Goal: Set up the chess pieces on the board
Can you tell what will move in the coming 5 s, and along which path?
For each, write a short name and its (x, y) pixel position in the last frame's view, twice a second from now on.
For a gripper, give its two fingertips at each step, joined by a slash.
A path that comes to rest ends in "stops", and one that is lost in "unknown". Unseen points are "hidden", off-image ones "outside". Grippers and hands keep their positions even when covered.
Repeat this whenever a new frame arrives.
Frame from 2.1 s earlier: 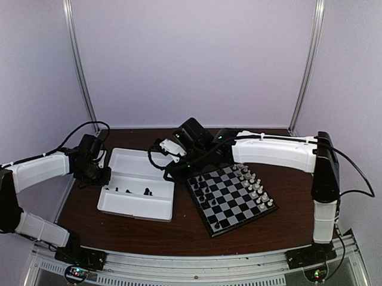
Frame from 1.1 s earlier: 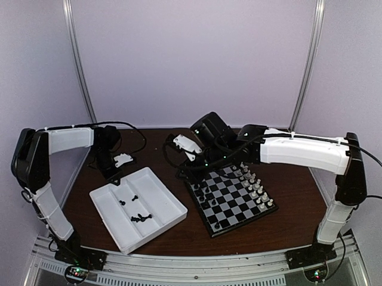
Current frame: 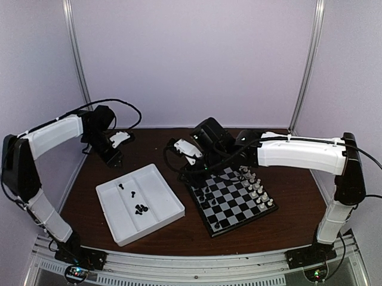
black pawn: (133, 194) (128, 197) (125, 199) hidden hidden (125, 199) (125, 199) (125, 199) (125, 198) (125, 197) (126, 194)
black pawn: (138, 213) (138, 216) (139, 218) (140, 220) (142, 222) (146, 222) (148, 221) (148, 221) (147, 221) (145, 220) (144, 220)
left gripper: (115, 169)/(121, 166) (122, 183)/(129, 180) (130, 198)/(137, 196) (133, 205)/(139, 203) (135, 210)/(140, 207) (121, 191)/(129, 190) (117, 184)/(127, 182) (118, 187)/(126, 185) (118, 188)/(125, 187) (120, 186)/(124, 186) (124, 185)/(127, 185)
right gripper: (178, 178)/(183, 181) (177, 179)/(181, 182) (176, 179)/(180, 182) (178, 182)/(182, 185) (180, 185)/(185, 188) (182, 185)/(187, 188) (184, 184)/(188, 187) stops

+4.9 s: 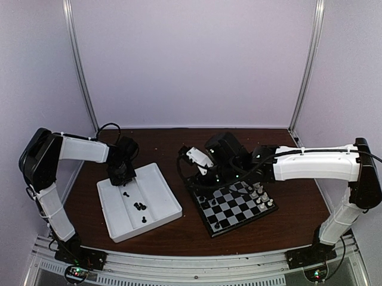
black pawn: (124, 184) (131, 185) (140, 182) (147, 180) (146, 178) (146, 178) (145, 179) (146, 181) (153, 187) (157, 191) (158, 192)
left gripper: (122, 185)/(126, 184) (129, 185)/(132, 183) (139, 181)/(142, 179) (146, 179)/(148, 176) (146, 178)/(147, 175) (146, 178)/(147, 175) (145, 180)/(148, 175) (140, 181)/(146, 170) (134, 177)/(141, 169) (146, 187)/(147, 184) (151, 200)/(150, 198)
right gripper: (187, 182)/(191, 185) (183, 185)/(187, 188) (171, 187)/(176, 192) (156, 185)/(162, 192) (146, 179)/(152, 187) (145, 178)/(149, 184) (144, 178)/(146, 181) (145, 180)/(146, 182) (152, 186)/(154, 189) (156, 190)/(158, 192) (157, 191)/(160, 194)

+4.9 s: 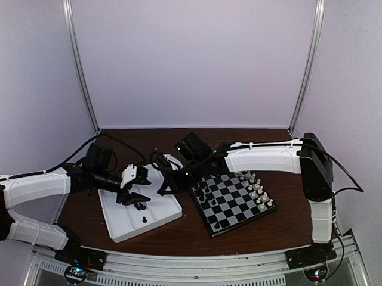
black pawn: (159, 192) (156, 192) (161, 195) (159, 197) (159, 188) (158, 182) (158, 178) stops
left gripper: (150, 200)/(150, 198) (152, 200)/(151, 198) (150, 200)/(149, 198) (150, 199)/(149, 197) (149, 194)/(150, 192) (149, 184)/(151, 182) (152, 178)/(156, 175) (156, 181)/(160, 176) (158, 186)/(160, 177) (160, 187)/(160, 177) (159, 184)/(160, 176)
right gripper: (158, 191)/(161, 194) (154, 191)/(157, 193) (159, 194)/(162, 196) (161, 194)/(169, 198) (162, 190)/(170, 195) (169, 178)/(175, 182) (178, 168)/(183, 172) (185, 167)/(189, 171) (189, 167)/(193, 172) stops

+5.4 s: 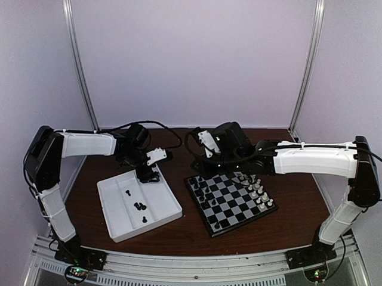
black pawn: (158, 178) (159, 177) (159, 176) (159, 175) hidden hidden hidden hidden (155, 185) stops
left gripper: (158, 182)/(159, 175) (159, 183)/(160, 175) (159, 185)/(161, 175) (160, 187)/(160, 174) (160, 183)/(159, 174) (160, 183)/(159, 175) (159, 185)/(158, 176) (160, 188)/(160, 181) (158, 188)/(160, 185) (148, 184)/(153, 180) (144, 182)/(149, 178)

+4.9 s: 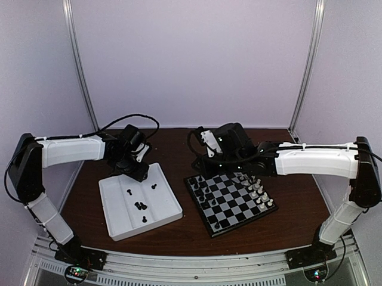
black pawn: (154, 187) (154, 187) (154, 187) hidden (156, 180) (161, 180) (166, 192) (170, 207) (168, 210) (166, 211) (165, 211)
left gripper: (141, 182)/(147, 177) (150, 185)/(154, 183) (153, 190)/(157, 187) (152, 190)/(155, 187) (153, 187)/(155, 184) (160, 185)/(161, 182) (162, 187)/(163, 184) (162, 190)/(163, 187) (161, 193)/(163, 191) (162, 203)/(167, 202) (162, 211)/(169, 211)
right gripper: (192, 165)/(196, 170) (192, 165)/(197, 170) (192, 165)/(197, 170) (192, 166)/(197, 170) (187, 171)/(191, 176) (173, 179)/(177, 182) (169, 179)/(172, 182) (166, 179)/(169, 182) (175, 177)/(179, 180) (184, 170)/(187, 173) (190, 165)/(194, 169)

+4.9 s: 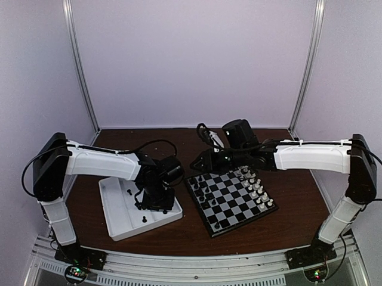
black pawn: (165, 211) hidden hidden hidden hidden hidden hidden hidden hidden (167, 200) (168, 198)
left gripper: (162, 210)/(169, 210) (162, 214)/(170, 214) (163, 216)/(169, 215) (164, 215)/(168, 214) (165, 213)/(168, 213) (163, 214)/(166, 213) (161, 214)/(164, 213) (161, 212)/(164, 210) (163, 209)/(165, 206) (167, 205)/(169, 202) (168, 203)/(170, 200)
right gripper: (190, 165)/(193, 169) (192, 166)/(196, 169) (193, 166)/(196, 169) (193, 166)/(196, 169) (193, 166)/(196, 169) (190, 170)/(193, 174) (184, 178)/(188, 181) (179, 181)/(183, 184) (174, 184)/(177, 188) (168, 188)/(172, 191) (167, 191)/(171, 195)

